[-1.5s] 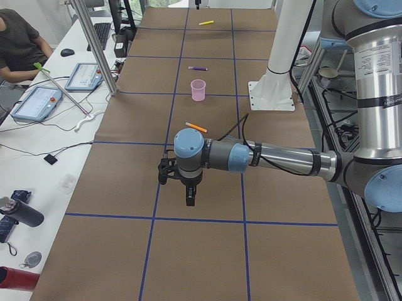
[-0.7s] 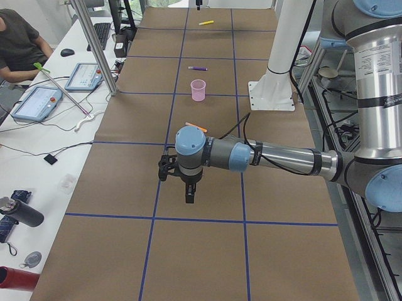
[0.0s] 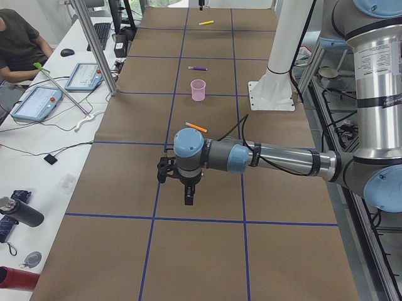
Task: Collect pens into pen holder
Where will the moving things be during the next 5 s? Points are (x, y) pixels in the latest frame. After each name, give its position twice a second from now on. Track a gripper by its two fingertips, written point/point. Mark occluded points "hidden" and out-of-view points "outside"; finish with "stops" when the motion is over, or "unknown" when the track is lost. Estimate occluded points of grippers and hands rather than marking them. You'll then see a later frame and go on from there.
robot's right gripper: (202, 11)/(204, 6) (204, 11)/(205, 7) (205, 14)/(204, 9) (204, 18)/(202, 13) (207, 21)/(205, 16) (206, 24)/(204, 19) (206, 25)/(203, 21) (206, 25)/(204, 22) stops

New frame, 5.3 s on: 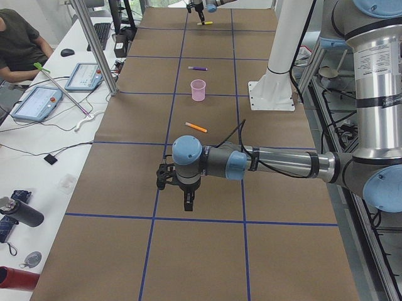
yellow pen: (205, 23) (198, 22) (193, 28) (187, 34) (185, 43) (188, 56) (190, 67) (192, 74) (194, 80) (196, 85) (197, 88)
robot's left gripper: (190, 207)/(192, 186) (188, 205)/(190, 183) (188, 195)/(192, 174) (189, 181)/(196, 162) (185, 164)/(194, 147) (184, 160)/(193, 144) (184, 160)/(193, 143) (184, 160)/(193, 144) (183, 160)/(193, 144) (177, 163)/(187, 148) (186, 163)/(196, 152)
robot's right gripper: (204, 25)/(204, 24) (196, 22)/(196, 21) (185, 21)/(186, 20) (181, 31)/(182, 30) (182, 42)/(183, 42) (186, 56)/(187, 56) (187, 68)/(188, 67) (190, 74)/(191, 73) (193, 78)/(194, 77) (193, 71)/(195, 66) (192, 50)/(193, 46)

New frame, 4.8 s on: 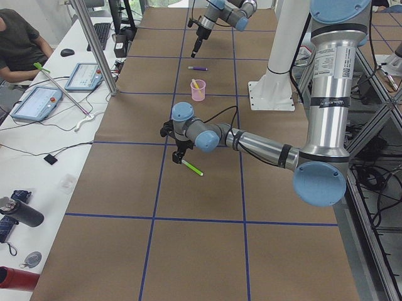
green pen: (193, 168) (193, 168) (193, 168) (193, 168) (193, 167) (193, 167) (194, 154) (194, 123) (195, 100) (196, 79) (195, 69)
robot's left gripper: (180, 163)/(190, 149) (188, 160)/(198, 151) (188, 162)/(198, 154) (186, 167)/(198, 157) (184, 167)/(194, 157) (187, 166)/(191, 163) (186, 160)/(188, 158) (186, 125)/(188, 123) (193, 89)/(195, 88) (193, 70)/(195, 68) (191, 64)/(193, 62)
robot's right gripper: (192, 59)/(194, 55) (192, 45)/(192, 40) (193, 44)/(193, 39) (192, 45)/(193, 40) (192, 46)/(193, 40) (192, 46)/(192, 41) (192, 46)/(192, 41) (191, 44)/(192, 39) (190, 41)/(191, 35) stops

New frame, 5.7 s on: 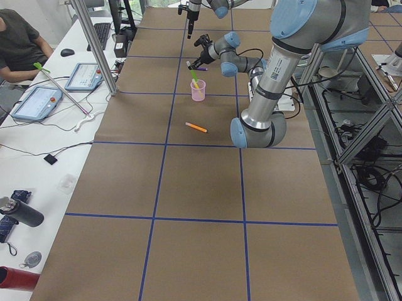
green pen: (193, 73) (196, 82) (199, 88) (199, 88) (199, 88) (199, 88) (199, 88) (199, 88) hidden hidden hidden
robot's left gripper: (189, 69)/(191, 67) (190, 74)/(193, 71) (189, 69)/(196, 61) (177, 76)/(184, 68) (171, 81)/(177, 72) (171, 81)/(177, 73) (171, 81)/(177, 73) (171, 81)/(178, 73) (171, 97)/(180, 90) (169, 112)/(179, 106) (169, 115)/(179, 108)
robot's right gripper: (189, 39)/(190, 33) (189, 40)/(190, 34) (191, 46)/(191, 40) (194, 61)/(196, 55) (192, 70)/(194, 64) (194, 72)/(196, 68) (196, 71)/(197, 70) (193, 67)/(194, 66) (185, 64)/(186, 64) (184, 67)/(185, 67) (191, 74)/(192, 73)

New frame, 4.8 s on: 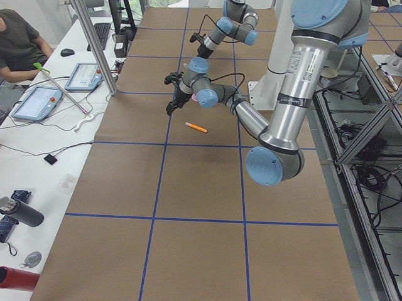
purple pen: (192, 71) hidden hidden hidden hidden hidden hidden hidden hidden (197, 90) (197, 90)
orange pen: (196, 127) (196, 127) (196, 127) (196, 127) (196, 127) (196, 127) (196, 127) (196, 127) (196, 127) (194, 108) (194, 88)
robot's left gripper: (169, 115)/(179, 108) (169, 115)/(179, 108) (171, 116)/(182, 109) (179, 122)/(189, 112) (188, 124)/(196, 113) (190, 125)/(198, 115) (191, 129)/(198, 120) (191, 129)/(197, 122) (193, 127)/(194, 125) (191, 109)/(192, 107) (190, 85)/(191, 83)
robot's right gripper: (188, 72)/(189, 71) (191, 75)/(192, 74) (192, 76)/(194, 73) (193, 68)/(196, 64) (188, 56)/(191, 51) (187, 44)/(190, 38) (188, 42)/(190, 35) stops

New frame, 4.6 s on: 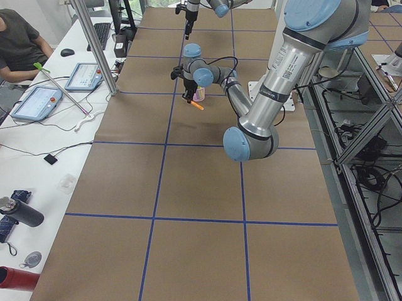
orange pen: (193, 103) (194, 83) (194, 75) (194, 75) (195, 81) (195, 86) (196, 90) hidden hidden hidden (196, 90)
robot's left gripper: (190, 103)/(191, 102) (190, 80)/(192, 79) (191, 73)/(193, 72) (191, 74)/(192, 72) (191, 76)/(192, 74) (189, 78)/(195, 68) (176, 91)/(182, 79) (164, 119)/(172, 105) (155, 148)/(166, 133) (154, 189)/(162, 169) (150, 197)/(157, 177)
robot's right gripper: (187, 40)/(190, 34) (187, 40)/(190, 34) (187, 41)/(190, 34) (186, 41)/(189, 35) (186, 41)/(189, 35) (186, 40)/(188, 34) (184, 33)/(186, 26) (184, 17)/(185, 11) (190, 3)/outside outside outside

